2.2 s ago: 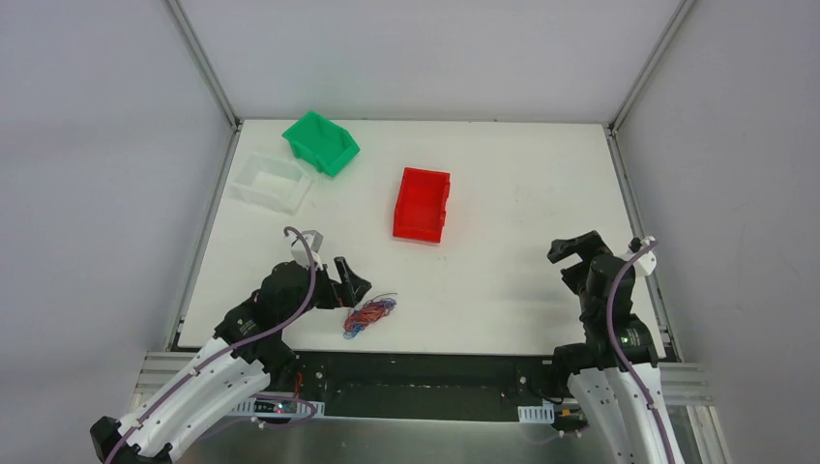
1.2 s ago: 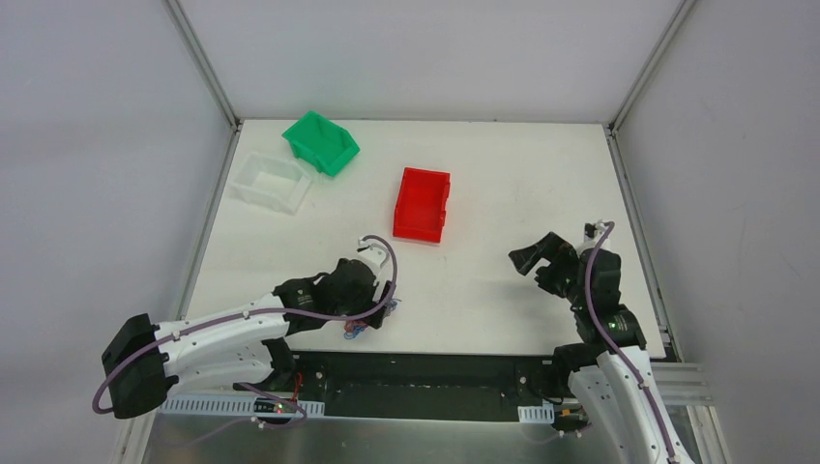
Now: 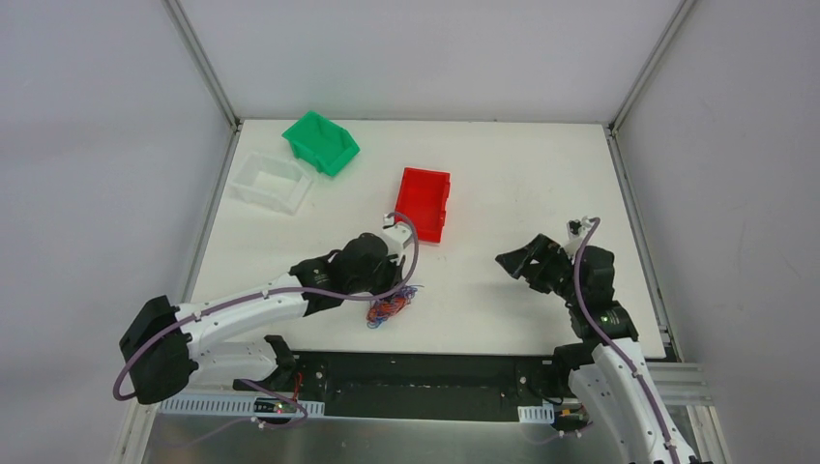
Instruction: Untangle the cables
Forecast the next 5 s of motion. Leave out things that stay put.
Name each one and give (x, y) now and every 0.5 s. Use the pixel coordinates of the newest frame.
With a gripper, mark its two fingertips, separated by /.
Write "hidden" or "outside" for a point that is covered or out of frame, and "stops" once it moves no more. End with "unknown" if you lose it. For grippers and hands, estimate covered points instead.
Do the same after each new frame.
tangled cable bundle: (391, 305) (435, 280) (393, 260) (385, 252) (393, 253) (412, 264) (425, 272) (433, 266) (450, 262) (461, 265) (460, 265)
orange cable: (389, 306) (434, 283) (392, 262) (383, 252) (390, 253) (410, 264) (424, 273) (422, 268) (432, 265) (448, 267) (448, 266)
robot's left gripper: (403, 283)/(404, 284) (430, 256)/(430, 256) (378, 268)/(406, 278) (347, 251)/(378, 246) (367, 246)/(372, 243) (414, 264)/(415, 264) (421, 263)/(421, 263) (411, 259)/(412, 260) (395, 255)/(404, 256) (399, 258)/(417, 263) (411, 263)/(428, 269)
robot's right gripper: (497, 257)/(517, 267) (500, 256)/(520, 267) (481, 267)/(502, 276) (447, 262)/(467, 266) (451, 254)/(471, 259) (445, 266)/(462, 268) (430, 279)/(442, 282) (459, 270)/(459, 270) (500, 269)/(500, 269) (477, 267)/(502, 277) (468, 274)/(492, 284)

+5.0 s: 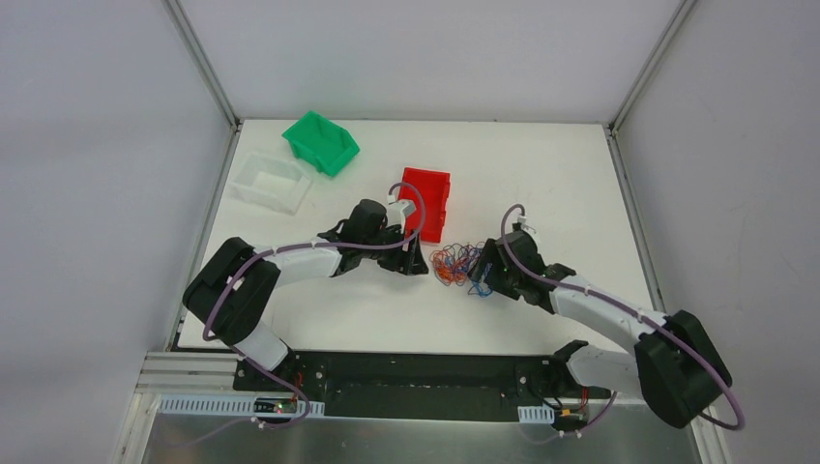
tangled cable bundle: (461, 265) (442, 264) (445, 264) (445, 264) (445, 264) (436, 262) (419, 257) (413, 256) stops
orange cable: (448, 267) (432, 259) (431, 260) (431, 261) (431, 261) (422, 259) (401, 254) (394, 252) stops
robot's left gripper: (411, 263)/(428, 269) (408, 261)/(425, 266) (404, 256)/(422, 262) (410, 259)/(429, 266) (415, 254)/(433, 261) (422, 256)/(422, 256) (367, 243)/(367, 243) (370, 239)/(370, 239) (379, 241)/(380, 241) stops
robot's right gripper: (469, 274)/(493, 284) (445, 269)/(465, 275) (470, 262)/(492, 268) (470, 266)/(486, 269) (460, 269)/(474, 271) (474, 265)/(474, 265) (517, 255)/(517, 255) (511, 256)/(512, 257) (477, 251)/(497, 257) (458, 242)/(477, 247) (440, 255)/(458, 257)

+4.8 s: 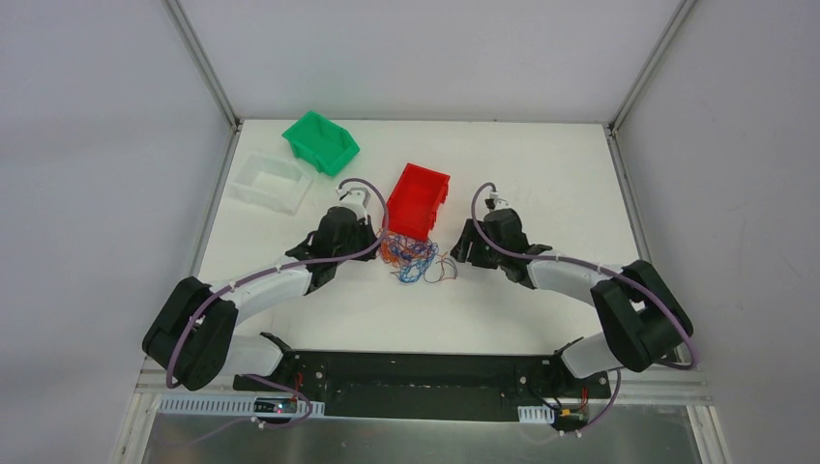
tangled cable bundle: (411, 256) (409, 256) (406, 255) (391, 249) (391, 251) (392, 254) (401, 257) (420, 271) (415, 269) (415, 269) (416, 261)
orange cable: (392, 251) (392, 251) (387, 250) (373, 245) (373, 247) (377, 249) (388, 251) (406, 267) (403, 263) stops
robot's left gripper: (379, 241)/(379, 241) (380, 242)/(381, 242) (361, 235)/(362, 235) (336, 231)/(336, 231) (355, 232)/(360, 232) (382, 236)/(404, 244) (396, 251)/(397, 251) (420, 259)/(420, 260) (413, 255)/(413, 255) (413, 255)/(413, 255) (403, 246)/(403, 246)
robot's right gripper: (451, 252)/(469, 256) (428, 259)/(440, 259) (482, 241)/(482, 241) (542, 241)/(542, 241) (527, 234)/(536, 241) (468, 243)/(488, 246) (465, 244)/(485, 247) (441, 255)/(457, 254) (435, 259)/(448, 258) (423, 271)/(433, 272) (436, 260)/(436, 260)

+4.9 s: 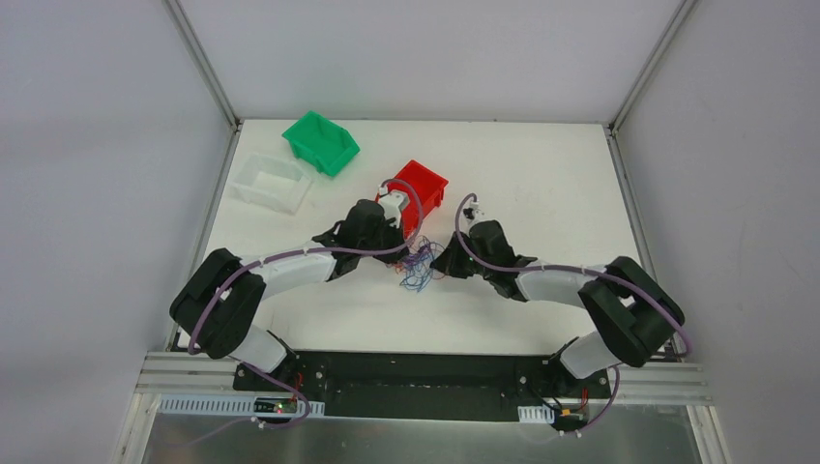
tangled cable bundle: (416, 264) (413, 242) (420, 256) (416, 259) (413, 260) (415, 260) (417, 258) (378, 253) (360, 260) (368, 260) (343, 252)
orange cable: (402, 260) (409, 254) (428, 274) (428, 272) (428, 270) (434, 266) (449, 259) (498, 244) (555, 244) (492, 205) (455, 194)
robot's left gripper: (407, 249)/(408, 249) (361, 231)/(362, 231) (331, 231)/(332, 230) (332, 246)/(358, 247) (381, 243)/(407, 253) (394, 261)/(404, 265) (392, 268)/(393, 268) (344, 259)/(345, 259) (325, 266)/(326, 266) (339, 267)/(340, 267) (313, 250)/(314, 250)
robot's right gripper: (432, 264)/(432, 264) (516, 233)/(516, 233) (568, 246)/(568, 246) (514, 243)/(528, 254) (450, 273)/(467, 276) (431, 267)/(444, 268) (458, 261)/(458, 261) (547, 251)/(547, 251) (564, 255)/(564, 255) (506, 207)/(506, 207) (445, 168)/(445, 168)

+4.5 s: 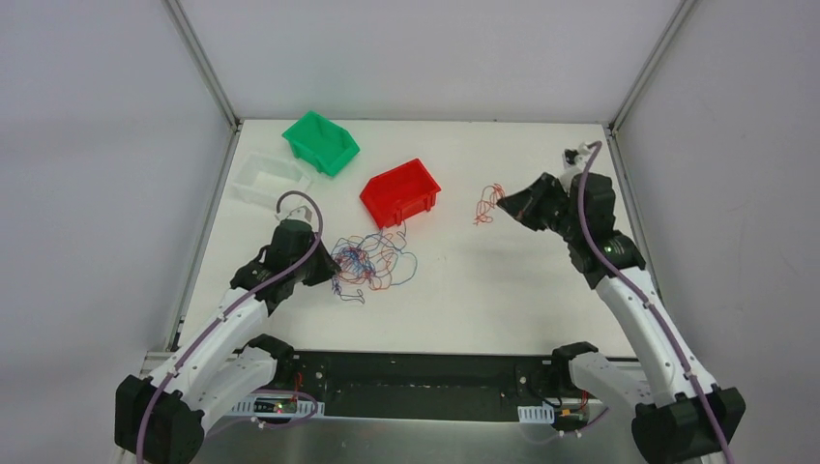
tangled cable bundle: (369, 260) (341, 251) (314, 242) (316, 241) (326, 243) (341, 245) (349, 248) (366, 254) (402, 248) (414, 268) (407, 284)
red plastic bin: (400, 194) (400, 194) (400, 194) (417, 195) (440, 197) (450, 197) (453, 197) (495, 199) stops
orange cable: (488, 203) (453, 194) (418, 185) (424, 188) (442, 195) (450, 197) (453, 197) (495, 200) stops
robot's left gripper: (338, 267)/(339, 267) (310, 248)/(311, 248) (289, 235)/(290, 235) (296, 235)/(297, 235) (308, 238)/(309, 238) (329, 239)/(330, 239) (337, 243)/(338, 243) (357, 249)/(358, 249) (406, 251)/(406, 251) (395, 261)/(396, 261) (368, 264)/(393, 262)
robot's right gripper: (500, 201)/(500, 201) (442, 167)/(442, 167) (422, 174)/(422, 174) (422, 183)/(444, 192) (440, 175)/(462, 185) (443, 186)/(466, 194) (457, 190)/(481, 199) (501, 180)/(525, 192) (494, 171)/(519, 183) (480, 212)/(505, 222) (457, 253)/(481, 258)

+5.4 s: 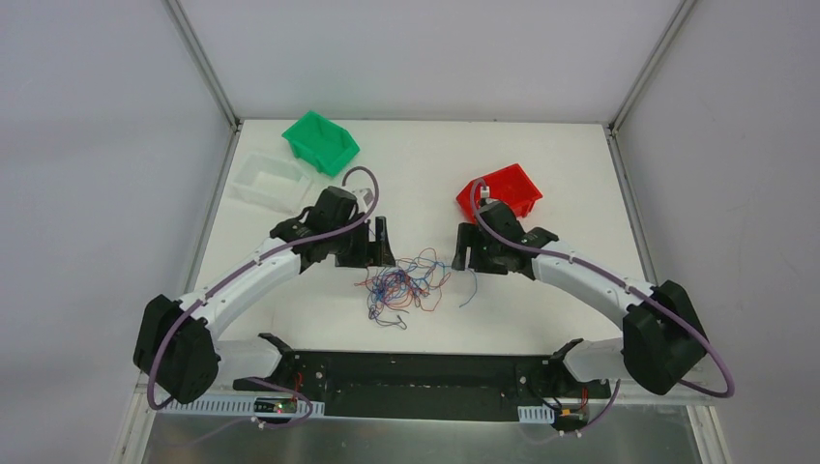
tangled cable bundle: (406, 285) (406, 285) (408, 279) (402, 272) (395, 270) stops
robot's left gripper: (369, 263)/(395, 262) (376, 274)/(400, 276) (383, 279)/(385, 279) (362, 276)/(364, 276) (341, 260)/(343, 260) (344, 258)/(350, 257) (343, 259)/(362, 257) (345, 256)/(377, 256) (354, 264)/(383, 264) (357, 263)/(386, 264) (360, 266)/(389, 267)
robot's right gripper: (454, 265)/(480, 267) (463, 270)/(470, 270) (502, 224)/(502, 224) (568, 186)/(568, 186) (565, 200)/(565, 200) (508, 245)/(528, 252) (460, 258)/(482, 257) (445, 248)/(462, 247) (435, 258)/(448, 255) (441, 267)/(450, 265) (445, 266)/(445, 266)

